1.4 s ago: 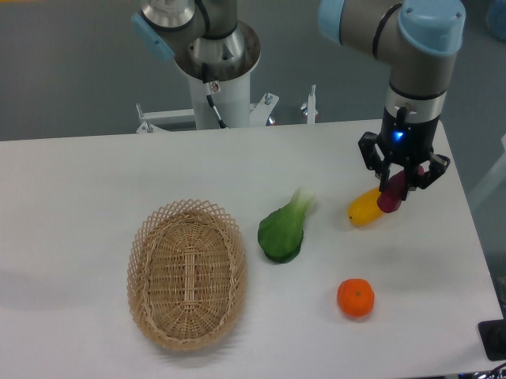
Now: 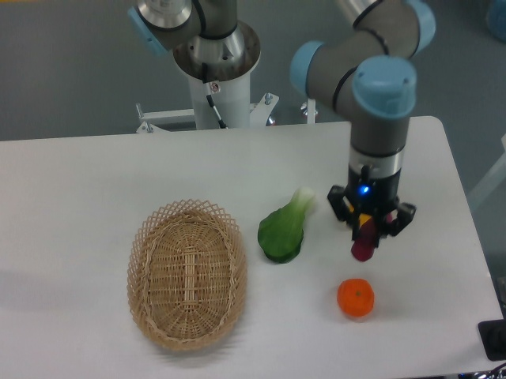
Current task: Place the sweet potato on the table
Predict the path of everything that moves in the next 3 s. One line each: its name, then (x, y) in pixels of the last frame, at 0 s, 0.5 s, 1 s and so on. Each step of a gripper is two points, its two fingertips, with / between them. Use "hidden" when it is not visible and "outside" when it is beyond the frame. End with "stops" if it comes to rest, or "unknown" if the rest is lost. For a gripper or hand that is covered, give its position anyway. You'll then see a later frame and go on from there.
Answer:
purple sweet potato: (366, 238) (335, 274) (312, 295) (303, 299) (303, 301) stops
gripper: (375, 241)/(359, 236) (341, 282)/(326, 278) (317, 299)/(302, 294) (310, 302)/(295, 296) (325, 306)/(283, 291) (344, 311)/(298, 297) (390, 272)/(337, 258)

